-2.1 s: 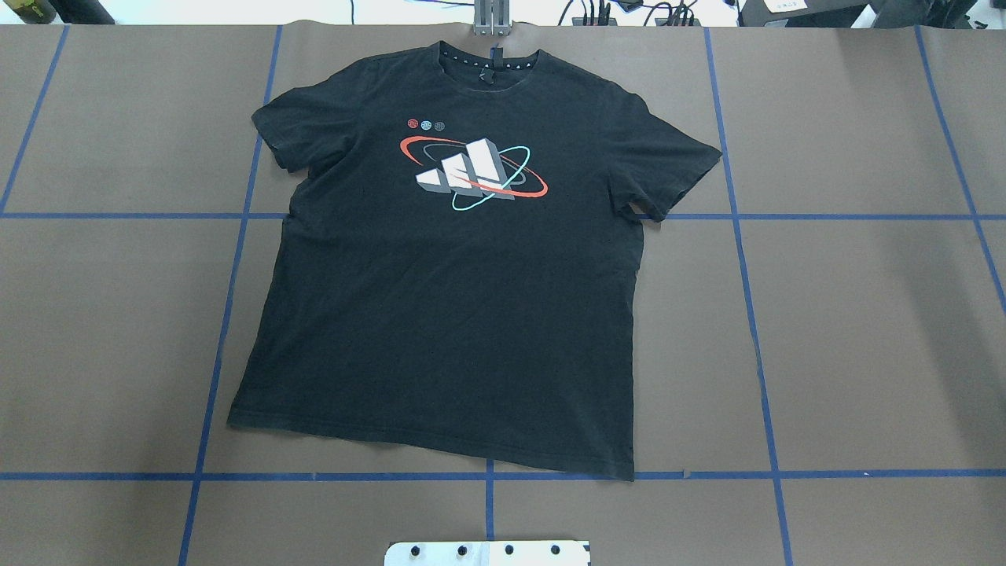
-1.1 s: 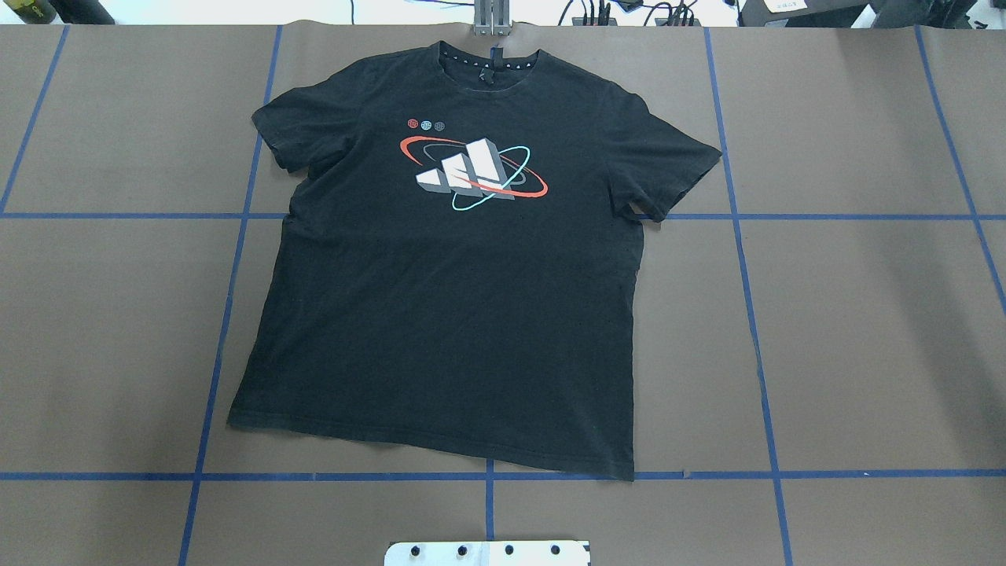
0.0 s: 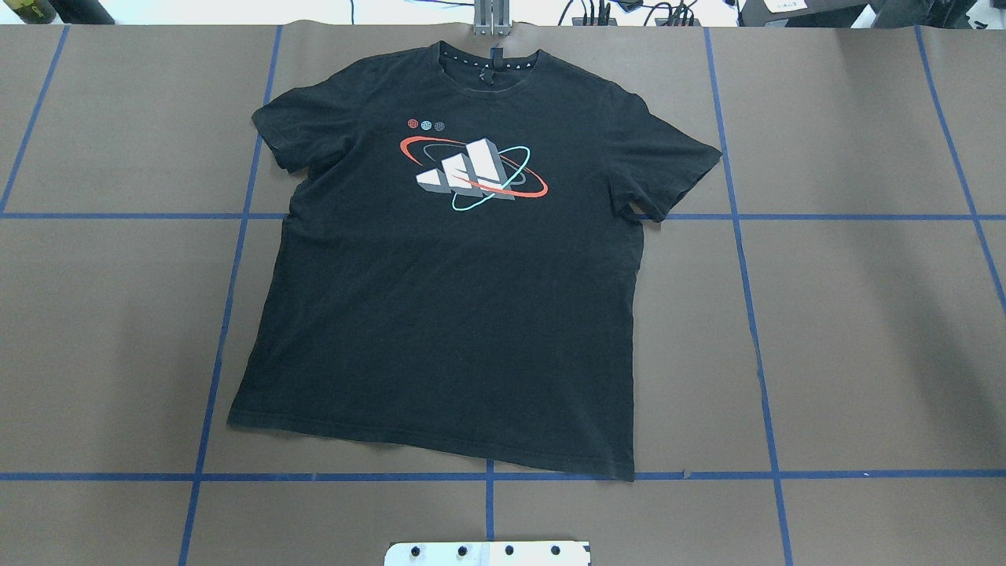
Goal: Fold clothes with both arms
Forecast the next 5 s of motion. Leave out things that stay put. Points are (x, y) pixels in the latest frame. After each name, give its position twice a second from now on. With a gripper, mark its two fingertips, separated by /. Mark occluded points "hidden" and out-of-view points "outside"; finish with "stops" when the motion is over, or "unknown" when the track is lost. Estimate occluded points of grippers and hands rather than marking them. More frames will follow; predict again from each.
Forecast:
robot's right gripper: outside (872, 149)/(925, 133) (759, 123)/(810, 116) (702, 129)/(750, 125) (685, 143)/(726, 139) (690, 151)/(726, 147) (697, 153)/(718, 150) (705, 150)/(705, 149) (686, 133)/(686, 133) (617, 118)/(618, 118) (554, 126)/(554, 126)

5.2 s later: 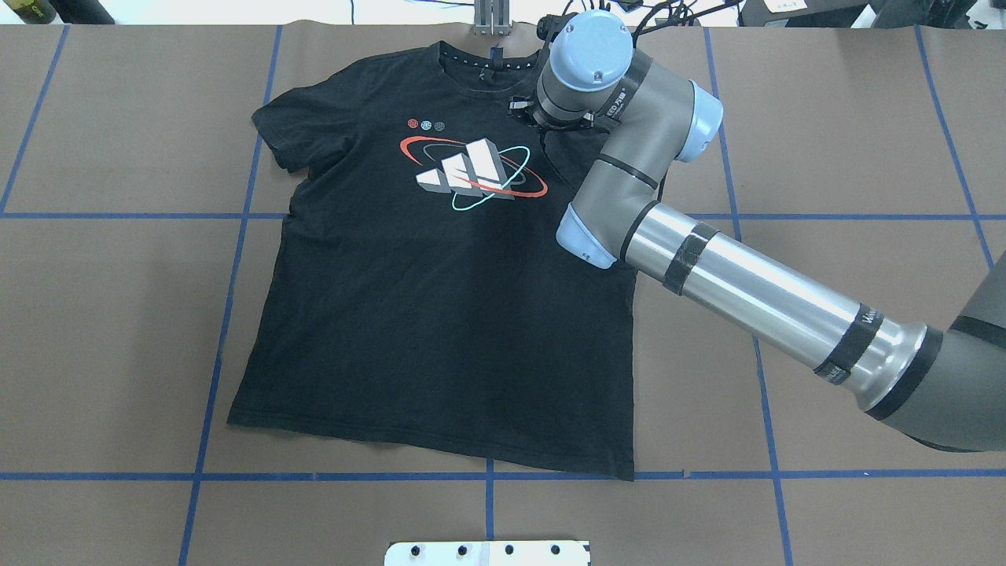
robot's left gripper: outside outside outside outside/(13, 69) (98, 72)/(149, 79) (191, 94)/(240, 94) (219, 103)/(267, 101) (238, 112)/(282, 112) (252, 114)/(277, 115) (250, 115)/(272, 116) (262, 114)/(263, 114)
robot's right gripper: (541, 129)/(541, 129) (530, 128)/(530, 128) (516, 130)/(541, 134) (520, 132)/(577, 133) (643, 111)/(702, 105) (765, 106)/(820, 94) (792, 114)/(846, 101) (792, 116)/(846, 103) stops

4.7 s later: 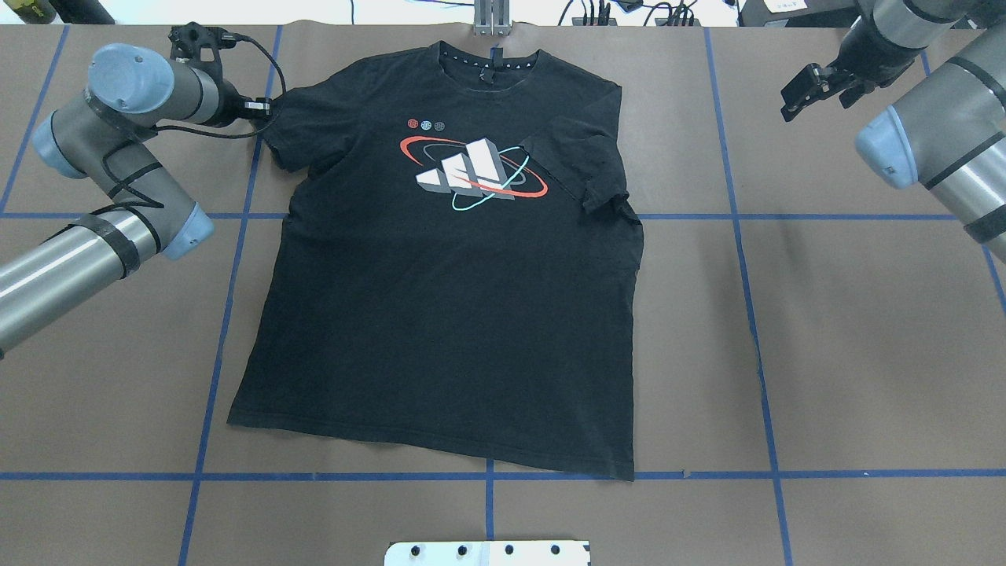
robot's left gripper: (252, 115)/(270, 115) (264, 112)/(264, 112) (280, 95)/(281, 95) (350, 96)/(351, 96) (403, 103)/(403, 103) (408, 101)/(410, 101) (376, 120)/(414, 110) (295, 165)/(346, 159) (248, 233)/(298, 232) (229, 320)/(278, 325) (223, 369)/(271, 379)
robot's right gripper: (786, 117)/(839, 104) (784, 116)/(838, 103) (780, 116)/(834, 104) (777, 117)/(831, 105) (776, 118)/(830, 107) (774, 120)/(828, 108) (741, 119)/(796, 113) (681, 172)/(740, 172) (665, 287)/(728, 291) (651, 401)/(718, 406) (641, 433)/(709, 438)

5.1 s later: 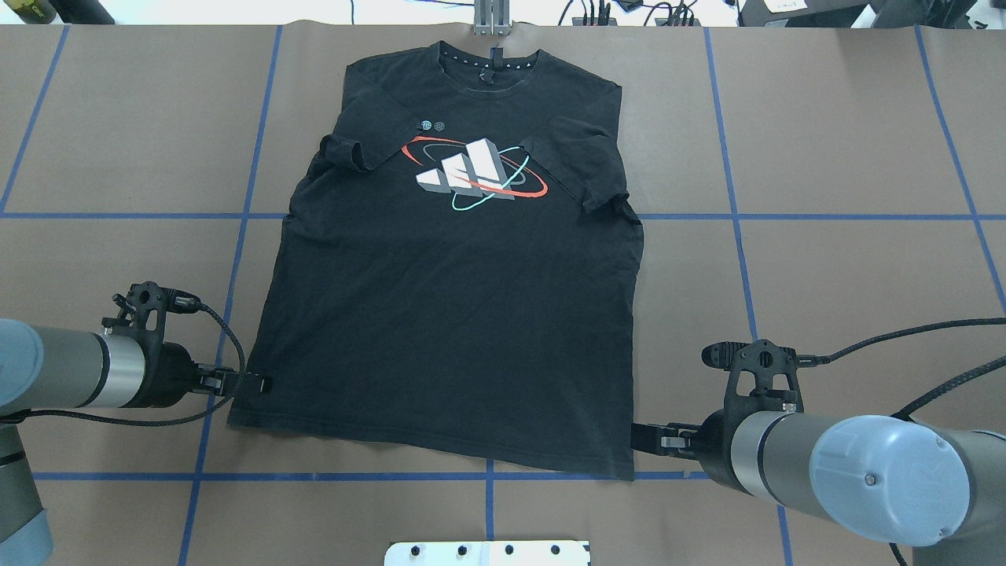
robot's left gripper: (224, 374)/(272, 384) (229, 390)/(272, 400) (225, 402)/(263, 411) (235, 407)/(257, 413) (242, 409)/(252, 411) (238, 410)/(252, 414) (224, 413)/(246, 418) (229, 416)/(249, 421) (230, 417)/(250, 422) (237, 418)/(244, 420) (244, 417)/(244, 417)

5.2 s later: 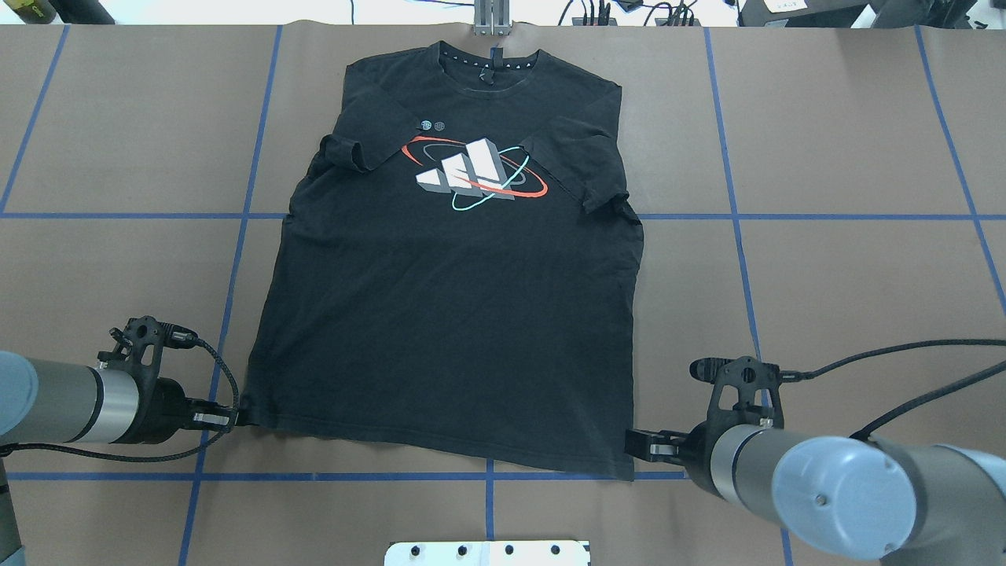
robot's right gripper: (638, 438)/(704, 444) (614, 462)/(675, 470) (612, 467)/(663, 474) (615, 469)/(644, 473) (616, 471)/(643, 474) (620, 471)/(633, 473) (621, 470)/(633, 471) (620, 468)/(637, 470) (622, 469)/(636, 470) (626, 470)/(631, 470) (623, 454)/(625, 454)

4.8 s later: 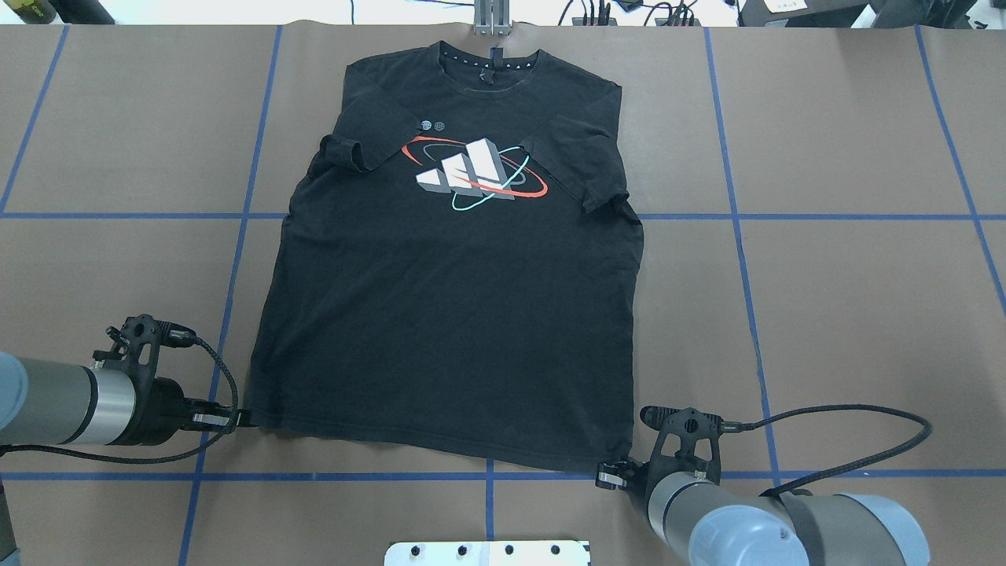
black printed T-shirt: (457, 270) (459, 275) (457, 327) (456, 358) (457, 338) (456, 288) (456, 274) (458, 270) (460, 266) stops
robot's left gripper: (250, 418)/(250, 418) (251, 438)/(251, 438) (227, 497)/(227, 497) (207, 529)/(207, 529) (249, 391)/(250, 391) (250, 264)/(250, 264) (262, 192)/(262, 192) (280, 157)/(280, 157) (282, 160)/(283, 160) stops
robot's right gripper: (624, 463)/(626, 464) (628, 435)/(630, 436) (663, 488)/(664, 488) (686, 546)/(688, 547) (665, 396)/(666, 396) (659, 274)/(661, 275) (649, 210)/(651, 211) (637, 181)/(638, 181) (630, 168)/(632, 168) (639, 170)/(640, 170) (645, 164)/(646, 164)

